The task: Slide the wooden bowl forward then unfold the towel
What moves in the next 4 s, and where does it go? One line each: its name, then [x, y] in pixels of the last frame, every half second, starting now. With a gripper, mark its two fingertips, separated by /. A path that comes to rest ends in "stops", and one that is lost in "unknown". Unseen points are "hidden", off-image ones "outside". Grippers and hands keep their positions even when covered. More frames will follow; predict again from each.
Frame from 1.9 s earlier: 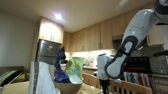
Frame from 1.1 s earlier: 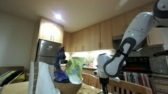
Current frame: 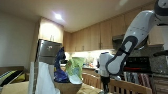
gripper: outside outside outside outside outside outside outside outside [102, 89]/[102, 89]

